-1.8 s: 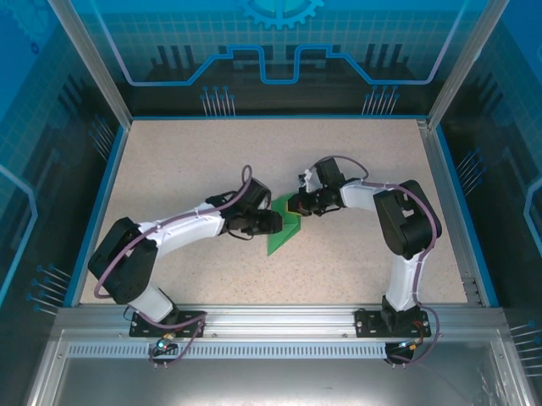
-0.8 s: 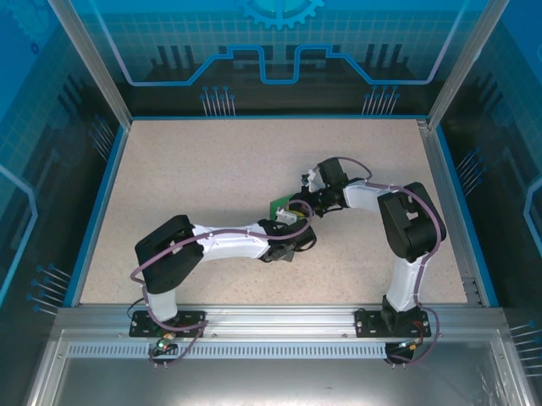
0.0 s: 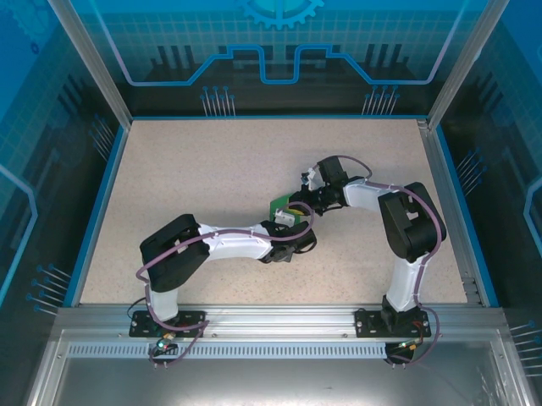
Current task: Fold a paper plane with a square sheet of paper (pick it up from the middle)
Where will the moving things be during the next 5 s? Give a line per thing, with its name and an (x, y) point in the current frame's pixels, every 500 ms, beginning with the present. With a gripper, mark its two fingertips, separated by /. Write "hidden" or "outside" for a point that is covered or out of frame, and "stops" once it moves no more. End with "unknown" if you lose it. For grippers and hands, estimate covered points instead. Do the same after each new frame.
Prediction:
robot's right gripper: (287, 209)/(288, 209) (288, 205)/(292, 208) (301, 211)/(306, 214) (286, 226)/(287, 226) (278, 224)/(278, 224) (277, 225)/(277, 225) (277, 226)/(278, 226) (277, 225)/(277, 226) (278, 226)/(278, 226) (278, 225)/(278, 226) (273, 221)/(274, 221)

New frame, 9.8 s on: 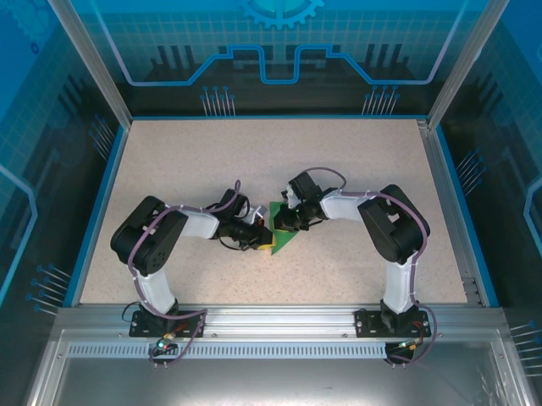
robot's left gripper: (275, 245)/(275, 245) (273, 251)/(274, 250) (272, 253)/(274, 251) (260, 254)/(262, 253) (272, 234)/(275, 232) (275, 244)/(278, 242) (272, 248)/(275, 247) (280, 248)/(283, 247) (273, 247)/(275, 246) (270, 250)/(272, 250) (263, 256)/(265, 256)

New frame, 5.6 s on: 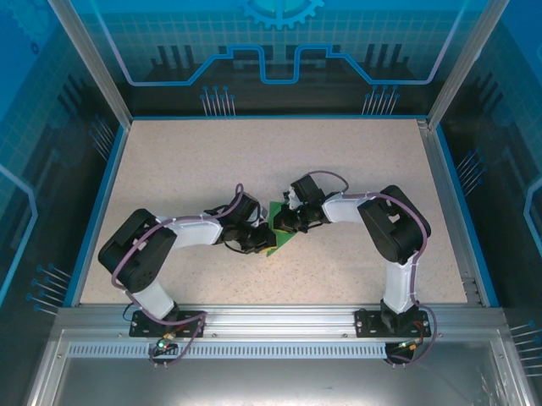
robot's left gripper: (274, 247)/(276, 246) (264, 257)/(266, 256) (263, 248)/(266, 247) (272, 242)/(274, 241) stops
robot's right gripper: (275, 229)/(276, 230) (275, 229)/(276, 230) (275, 229)/(276, 230) (275, 229)/(276, 230) (281, 225)/(282, 225) (275, 224)/(276, 224) (282, 223)/(283, 223) (295, 212)/(296, 213) (304, 201)/(306, 202) (289, 198)/(291, 198) (282, 227)/(282, 227)

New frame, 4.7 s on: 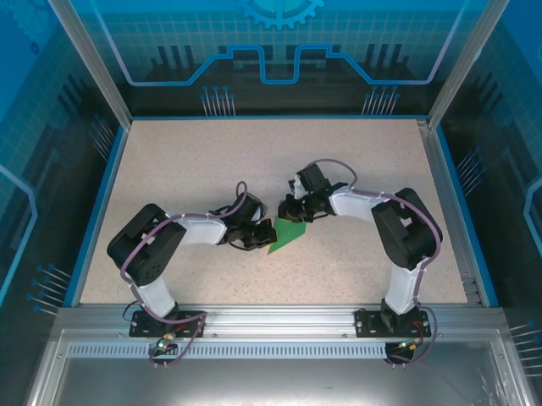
robot's left gripper: (275, 242)/(275, 242) (275, 242)/(275, 242) (275, 242)/(275, 242) (275, 242)/(275, 242) (275, 242)/(275, 242) (269, 247)/(271, 247) (283, 236)/(286, 234) (281, 243)/(283, 241) (270, 254)/(273, 252) (261, 254)/(265, 252) (274, 239)/(277, 237)
robot's right gripper: (279, 216)/(280, 217) (286, 223)/(287, 223) (304, 204)/(305, 204) (298, 197)/(300, 198) (283, 220)/(284, 221) stops

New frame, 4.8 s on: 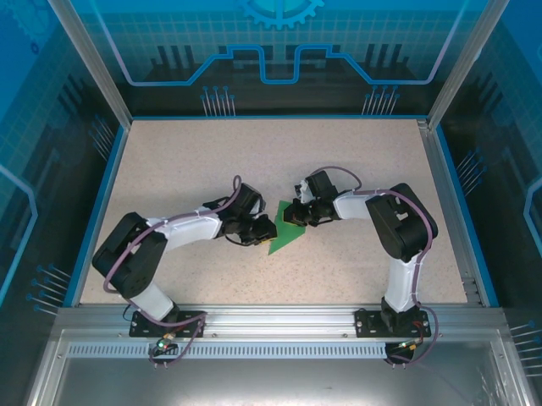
robot's left gripper: (272, 239)/(275, 237) (275, 241)/(278, 239) (276, 241)/(277, 241) (276, 241)/(277, 241) (276, 241)/(277, 241) (280, 247)/(281, 246) (275, 238)/(278, 237) (278, 229)/(281, 227) (277, 235)/(280, 234) stops
robot's right gripper: (284, 221)/(285, 221) (284, 221)/(285, 221) (286, 221)/(287, 221) (280, 226)/(281, 226) (303, 205)/(304, 206) (306, 195)/(316, 200) (300, 229)/(316, 236) (299, 233)/(311, 239) (300, 233)/(309, 239) (293, 227)/(302, 233) (288, 227)/(296, 232)

